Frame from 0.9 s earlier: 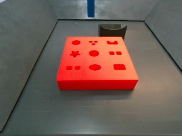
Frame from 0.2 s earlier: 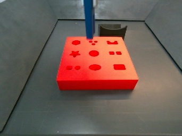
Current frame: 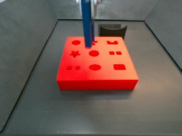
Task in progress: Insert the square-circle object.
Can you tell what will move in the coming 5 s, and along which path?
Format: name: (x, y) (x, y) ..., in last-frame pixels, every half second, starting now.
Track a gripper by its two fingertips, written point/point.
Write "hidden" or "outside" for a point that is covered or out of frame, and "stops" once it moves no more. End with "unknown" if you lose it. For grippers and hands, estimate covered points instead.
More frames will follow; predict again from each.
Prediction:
blue square-circle peg: (88, 24) (84, 41) (81, 43) (80, 44) (76, 46) (72, 51) (73, 53) (71, 55) (74, 59) (69, 65) (73, 68)
gripper: (96, 18)/(80, 17) (91, 39)/(79, 35) (86, 41)/(78, 35) (83, 43)/(79, 36) (77, 46)/(79, 39) (71, 51)/(73, 43) (71, 53)/(73, 45) (70, 54)/(72, 47) (73, 58)/(75, 51) (68, 65)/(70, 57) (73, 67)/(75, 59)

